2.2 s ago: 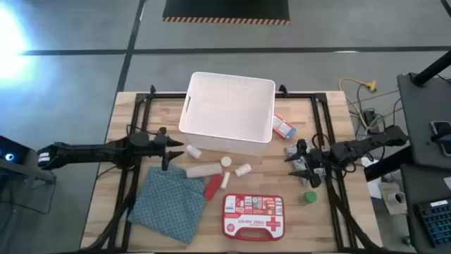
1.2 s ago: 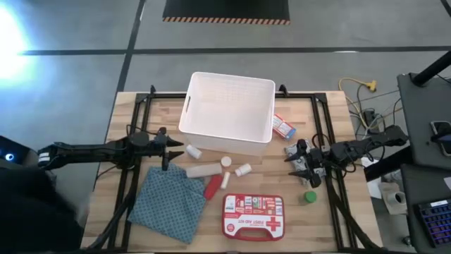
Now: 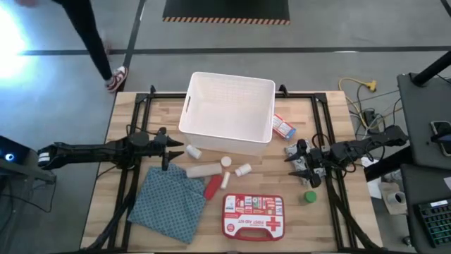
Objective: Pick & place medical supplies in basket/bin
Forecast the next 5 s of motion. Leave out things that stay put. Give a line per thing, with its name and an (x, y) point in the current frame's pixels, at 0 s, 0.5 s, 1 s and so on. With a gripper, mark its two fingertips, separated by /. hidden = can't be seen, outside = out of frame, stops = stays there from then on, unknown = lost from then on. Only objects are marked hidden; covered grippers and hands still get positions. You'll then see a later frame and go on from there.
green-capped bottle: (308, 198) (308, 198) (308, 198) (308, 198) (308, 198) (308, 198) (309, 198) (309, 198) (308, 196) (306, 195) (289, 170)
robot's right gripper: (288, 173)/(284, 162) (292, 157)/(286, 154) (300, 132)/(294, 131) (288, 142)/(290, 142) (311, 190)/(320, 184) (306, 195)/(316, 185) (307, 200)/(317, 187) (308, 205)/(316, 191) (309, 206)/(315, 195) (305, 203)/(309, 196) (273, 141)/(280, 137)

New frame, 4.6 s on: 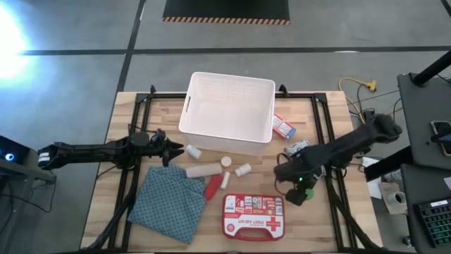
white plastic basket: (227, 113) (227, 113) (227, 113) (227, 113) (227, 113) (227, 113) (230, 112) (235, 112) stops
green-capped bottle: (306, 195) (284, 164) (263, 134) (241, 103) (247, 113) (252, 123) (258, 126) (264, 124) stops
robot's left gripper: (183, 148)/(185, 152) (183, 148)/(185, 152) (183, 147)/(185, 152) (184, 153)/(185, 155) (186, 152)/(186, 154) (175, 146)/(177, 152) (185, 151)/(185, 158) (193, 148)/(191, 158) (189, 149)/(187, 158) (185, 146)/(188, 155) (189, 144)/(190, 154)
robot's right gripper: (301, 201)/(306, 194) (268, 131)/(275, 128) (248, 107)/(255, 102) (243, 111)/(251, 103) (248, 100)/(259, 86) (265, 106)/(276, 90) (274, 126)/(284, 111) (284, 131)/(297, 117) stops

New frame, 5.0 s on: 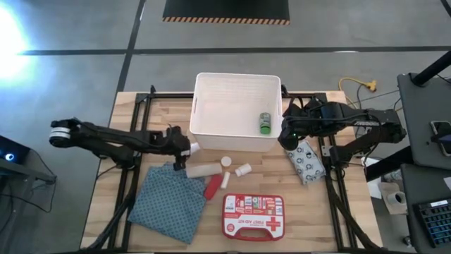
white bottle with grey label: (191, 149) (193, 150) (192, 150) (184, 120) (197, 101) (231, 108) (238, 115) (242, 113) (247, 111) (253, 109) (258, 107)
robot's left gripper: (189, 144)/(190, 154) (191, 147)/(195, 156) (190, 149)/(192, 154) (185, 131)/(188, 138) (211, 98)/(215, 106) (225, 92)/(229, 104) (198, 101)/(203, 113) (179, 136)/(185, 144) (179, 142)/(184, 149) stops
robot's right gripper: (284, 130)/(296, 116) (283, 130)/(296, 116) (284, 130)/(296, 116) (284, 126)/(297, 113) (279, 122)/(292, 108) (285, 127)/(299, 115) (277, 156)/(286, 141) (257, 181)/(258, 164) (247, 185)/(245, 169) (241, 175)/(240, 159) (239, 180)/(242, 165)

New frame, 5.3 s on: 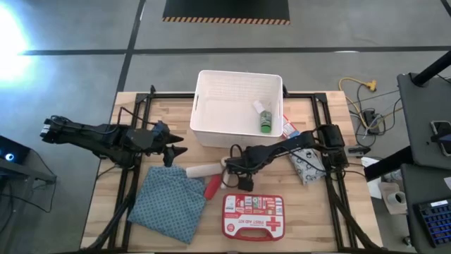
white pill bottle: hidden hidden (245, 111) (243, 112) (238, 112) (232, 112) (230, 112) (233, 112) (236, 112) (233, 111) (231, 108)
beige bandage roll: (204, 171) (204, 171) (204, 171) (204, 171) (204, 171) (204, 171) (203, 168) (199, 149) (198, 107) (231, 89) (233, 124)
robot's left gripper: (184, 139)/(188, 148) (183, 141)/(188, 149) (183, 142)/(188, 150) (183, 147)/(187, 156) (195, 153)/(199, 162) (198, 163)/(201, 173) (196, 166)/(198, 176) (190, 156)/(191, 161) (202, 108)/(205, 114) (225, 89)/(229, 99) (219, 88)/(223, 101)
robot's right gripper: (245, 179)/(248, 166) (244, 173)/(246, 167) (240, 114)/(249, 107) (246, 107)/(258, 92) (267, 126)/(278, 112) (274, 142)/(284, 127) (278, 151)/(288, 137) (275, 141)/(286, 129) (276, 137)/(287, 124) (278, 164)/(285, 149) (280, 193)/(285, 177)

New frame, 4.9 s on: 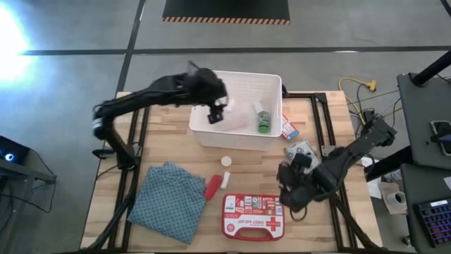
green-capped bottle: (264, 122) (264, 122) (265, 123) (265, 123) (265, 123) hidden (265, 123) (264, 123) (262, 123) hidden (258, 111)
white pill bottle: (230, 106) (236, 117) (240, 126) (240, 126) (240, 126) hidden (240, 126) (240, 127) (240, 127) hidden hidden
beige bandage roll: (232, 123) (240, 127) (246, 131) (246, 131) (246, 131) hidden (246, 131) (246, 131) (246, 131) hidden hidden
red first aid kit: (253, 217) (253, 217) (253, 217) (253, 213) (252, 194) (251, 153) (259, 98) (252, 87) (231, 110) (229, 116) (230, 116)
robot's left gripper: (222, 90)/(225, 103) (204, 113)/(207, 128) (191, 148)/(193, 159) (190, 161)/(193, 170) (189, 161)/(192, 170) (188, 162)/(191, 171) (187, 159)/(189, 168) (181, 150)/(181, 159) (183, 146)/(184, 156) (190, 156)/(194, 166) (197, 169)/(202, 179)
robot's right gripper: (280, 187)/(286, 171) (272, 227)/(272, 209) (254, 252)/(254, 232) (248, 246)/(252, 228) (244, 218)/(245, 215) (238, 184)/(239, 182) (251, 107)/(253, 106) (236, 91)/(237, 90) (232, 99)/(238, 90) (246, 143)/(253, 130) (239, 194)/(247, 186)

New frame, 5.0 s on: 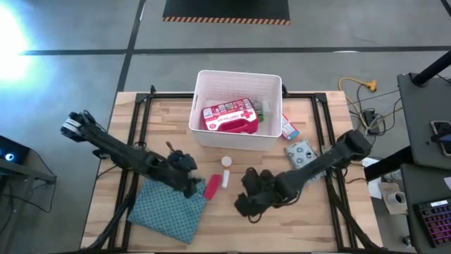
red bandage roll: (212, 187) (212, 187) (213, 186) (213, 178) (215, 150) (218, 122) (222, 101) (234, 111) (241, 120) (242, 125) (243, 126)
robot's left gripper: (197, 169)/(202, 179) (208, 177)/(214, 186) (214, 178)/(219, 188) (211, 171)/(214, 178) (212, 162)/(215, 167) (213, 121)/(215, 127) (225, 95)/(227, 100) (224, 91)/(228, 101) (197, 127)/(199, 136) (183, 159)/(184, 166) (182, 169)/(183, 176)
robot's right gripper: (239, 194)/(247, 186) (243, 187)/(253, 181) (249, 181)/(259, 175) (254, 175)/(264, 169) (253, 170)/(262, 165) (253, 170)/(261, 166) (255, 182)/(263, 178) (257, 186)/(264, 180) (234, 176)/(240, 171) (223, 174)/(230, 170) (218, 171)/(233, 165)

